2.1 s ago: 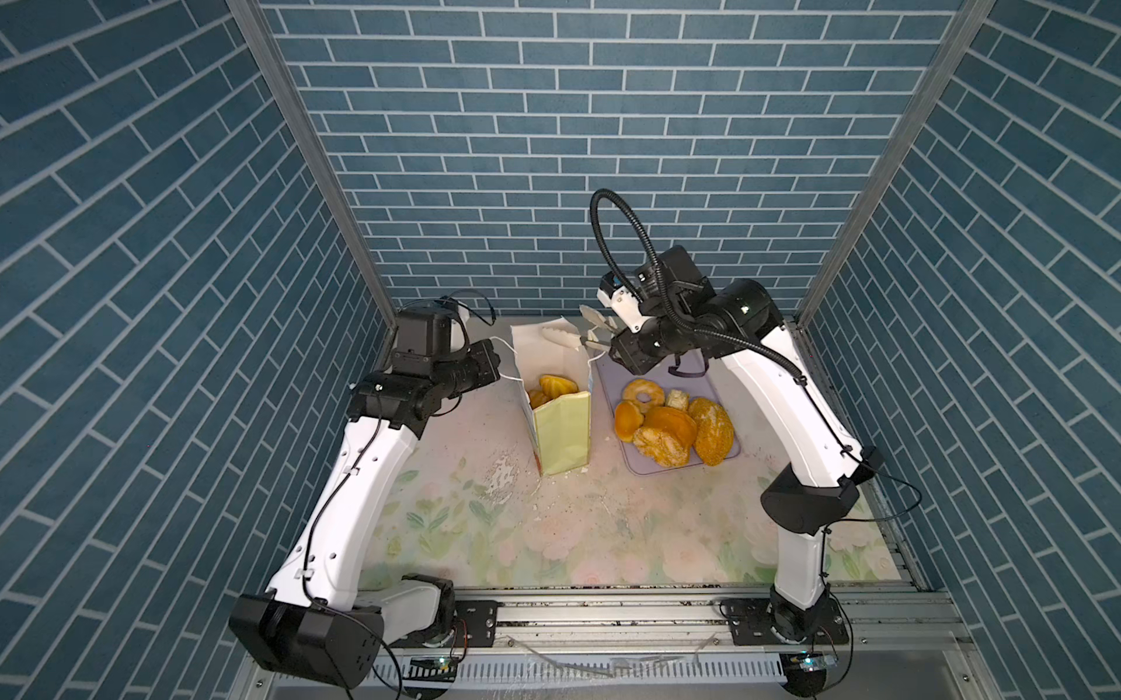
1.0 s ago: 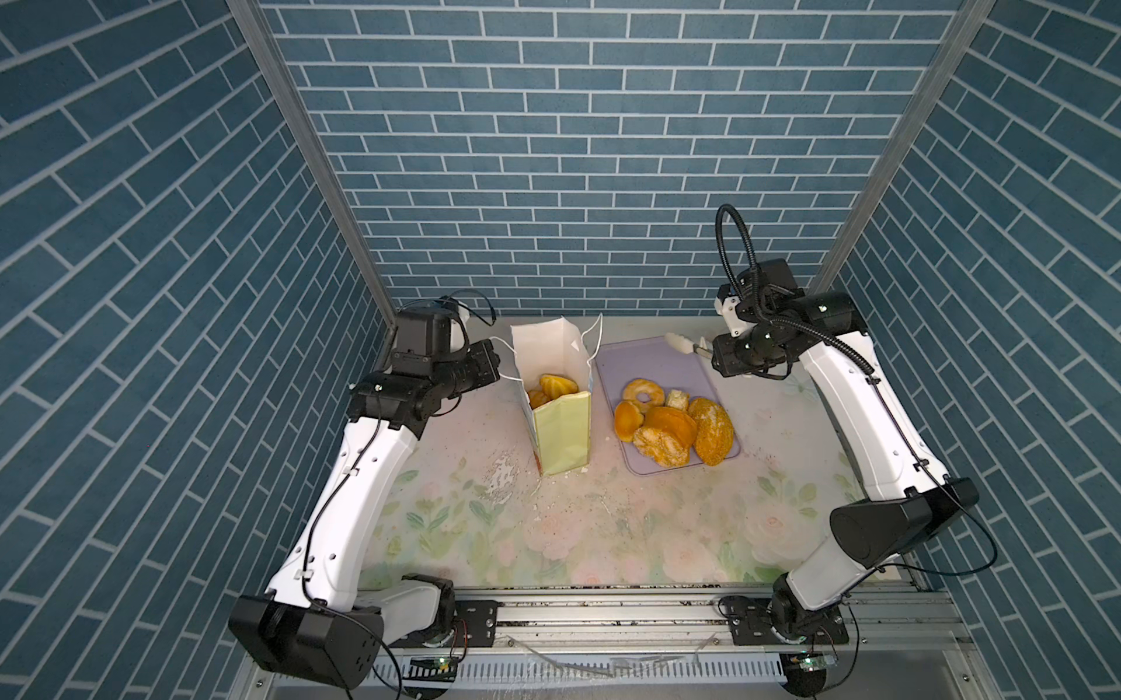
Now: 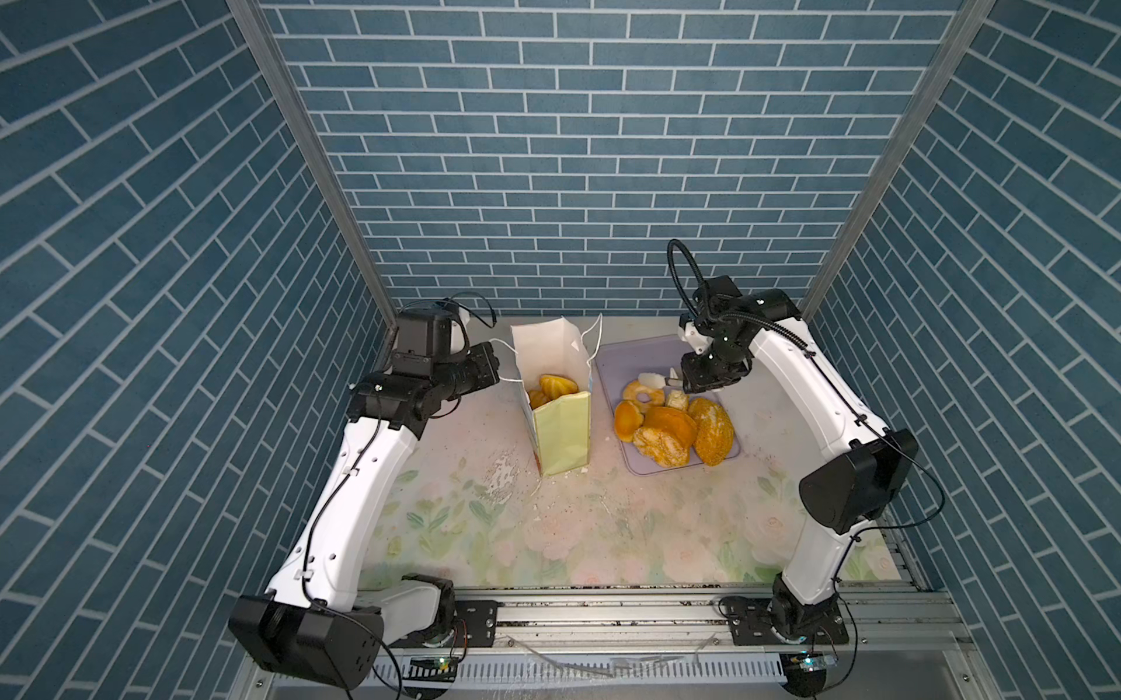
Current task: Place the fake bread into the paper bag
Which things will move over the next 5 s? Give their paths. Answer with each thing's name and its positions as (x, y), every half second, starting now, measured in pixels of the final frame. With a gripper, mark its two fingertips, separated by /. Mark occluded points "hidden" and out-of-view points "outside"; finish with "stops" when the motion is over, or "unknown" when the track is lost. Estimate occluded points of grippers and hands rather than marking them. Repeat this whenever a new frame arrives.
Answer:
twisted golden pastry: (660, 446) (660, 446) (660, 446) (660, 446) (660, 446) (659, 440) (662, 440) (665, 440) (664, 411) (663, 355) (647, 307)
smooth orange-brown bread: (671, 425) (671, 425) (671, 425) (671, 425) (671, 425) (671, 421) (673, 421) (676, 420) (676, 392) (677, 336) (662, 286)
robot's right gripper: (686, 391)/(705, 386) (698, 402)/(718, 394) (703, 428)/(724, 415) (703, 436)/(726, 421) (703, 448)/(724, 432) (700, 436)/(718, 421) (704, 438)/(717, 425) (713, 440)/(726, 428) (723, 423)/(736, 413) (725, 374)/(739, 364) (715, 334)/(730, 325)

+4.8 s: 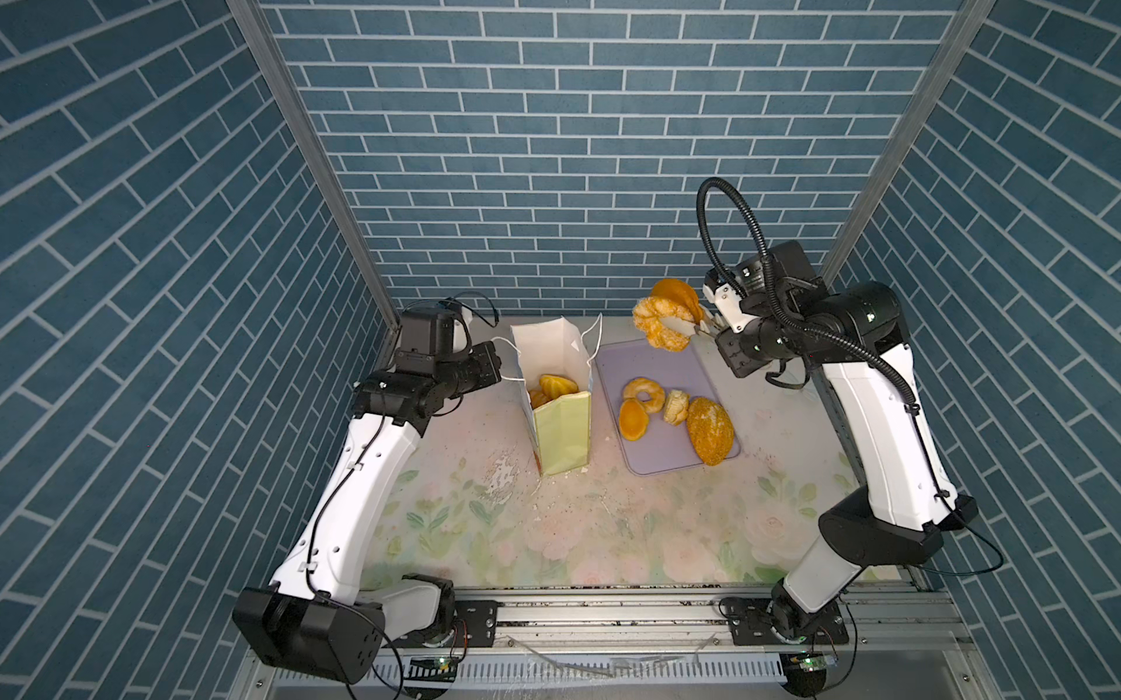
twisted golden pastry: (662, 322) (631, 290) (555, 310) (559, 351) (559, 362) (550, 364) (549, 388) stops
smooth orange-brown bread: (678, 303) (645, 268) (564, 284) (567, 326) (566, 338) (554, 344) (558, 376) (560, 387) stops
robot's right gripper: (722, 350)/(737, 341) (695, 324)/(710, 316) (638, 338)/(650, 326) (624, 377)/(635, 367) (624, 376)/(636, 365) (611, 366)/(629, 349) (615, 345)/(638, 325) (668, 316)/(697, 300) (711, 351)/(740, 344) (691, 384)/(716, 378) (692, 398)/(713, 393)

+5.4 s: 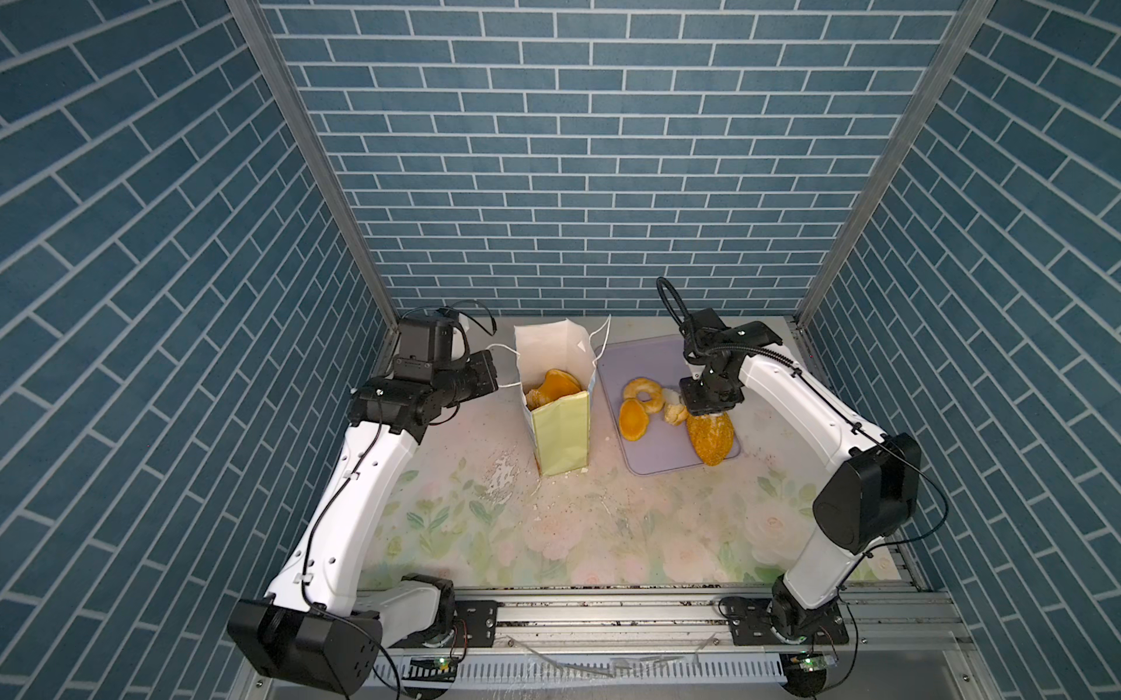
small round bun: (674, 409) (679, 393) (683, 376) (658, 359) (614, 341) (569, 324) (552, 337) (542, 357) (538, 366) stops
robot's right gripper: (693, 411)/(708, 408) (698, 408)/(710, 406) (706, 394)/(718, 392) (718, 369)/(730, 367) (696, 325)/(707, 322) (628, 342)/(637, 334) (611, 369)/(621, 360) (611, 355)/(628, 341) (675, 319)/(697, 308) (730, 353)/(753, 350) (704, 384)/(724, 380)

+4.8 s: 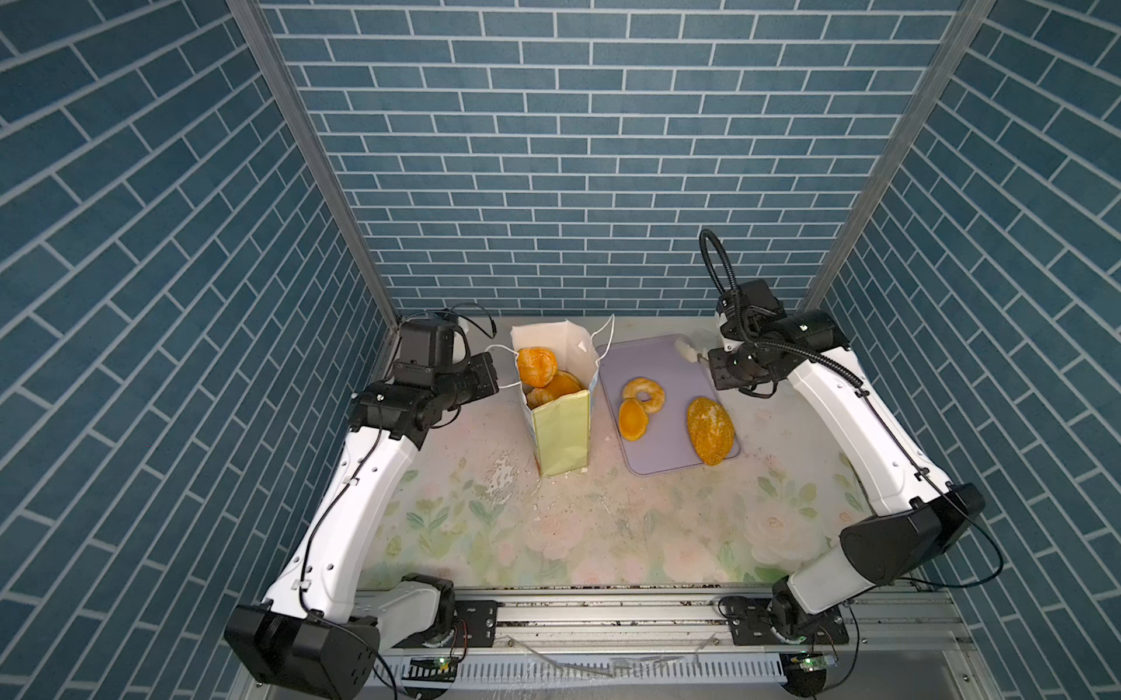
small oval orange bread: (632, 418) (632, 418) (634, 418) (638, 417) (649, 403) (672, 357) (656, 300) (588, 300) (556, 331) (563, 358) (567, 367)
robot's right gripper: (715, 375)/(737, 372) (687, 397)/(706, 394) (661, 420)/(679, 416) (663, 427)/(675, 424) (679, 418)/(691, 415) (703, 382)/(715, 380) (704, 340)/(716, 336) (644, 334)/(654, 326) (603, 372)/(612, 364) (607, 368)/(623, 353) (632, 337)/(651, 323)

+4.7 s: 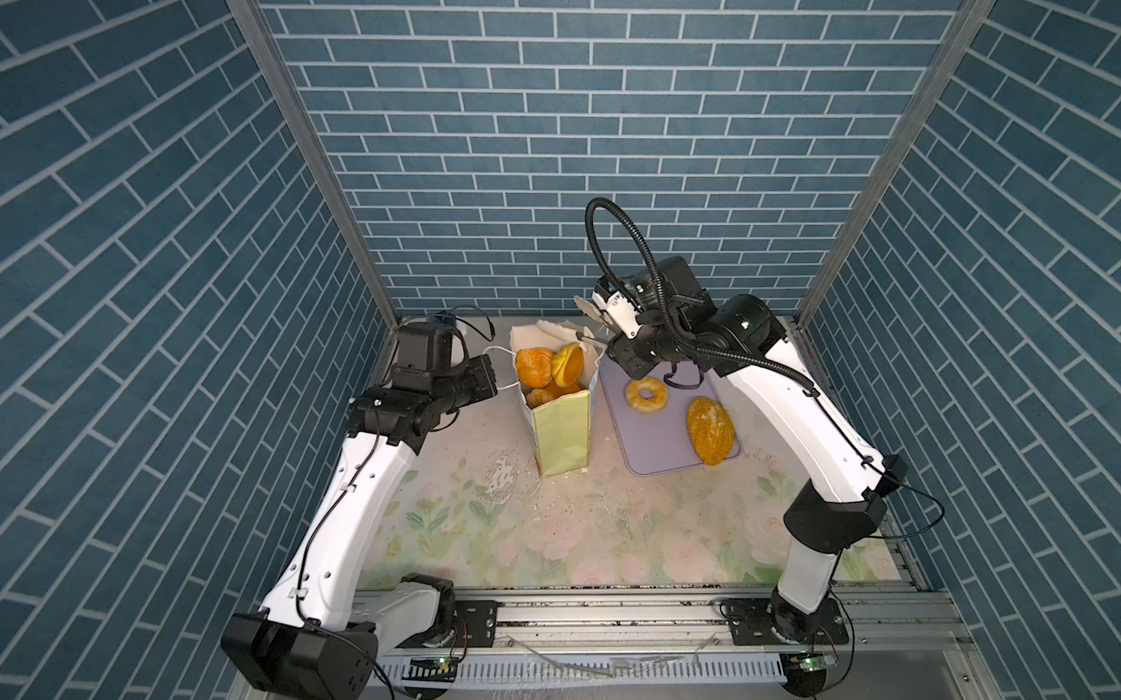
ring-shaped bread: (646, 394) (646, 394) (646, 394) (646, 394) (646, 394) (646, 394) (646, 392) (646, 383) (655, 355) (656, 336) (655, 299)
robot's right gripper: (608, 353)/(626, 338) (680, 330)/(702, 319) (703, 374)/(723, 371) (679, 391)/(697, 389) (680, 397)/(695, 394) (678, 403)/(693, 400) (677, 408)/(688, 406) (679, 399)/(689, 396) (691, 377)/(701, 375) (700, 366)/(711, 363) (707, 343)/(718, 340)

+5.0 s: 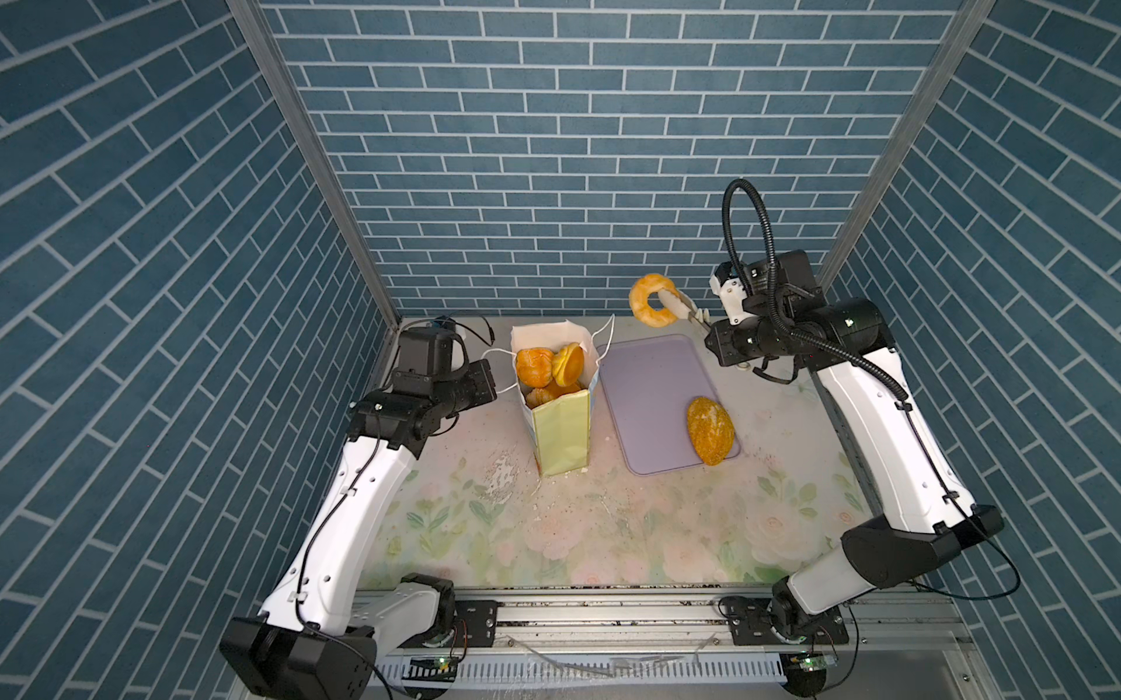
ring-shaped bread: (655, 299) (583, 285) (548, 350) (546, 362) stops
large oval loaf: (709, 430) (709, 430) (709, 430) (709, 430) (709, 430) (709, 430) (709, 430) (708, 430) (694, 420) (688, 380) (650, 278)
robot's right gripper: (707, 343)/(718, 340) (660, 334)/(671, 327) (610, 368)/(619, 359) (610, 351)/(626, 335) (705, 319)/(729, 310) (725, 406)/(751, 400) (727, 431)/(753, 427) (724, 438)/(742, 435) (720, 422)/(736, 421) (722, 394)/(737, 393) (702, 322)/(718, 319)

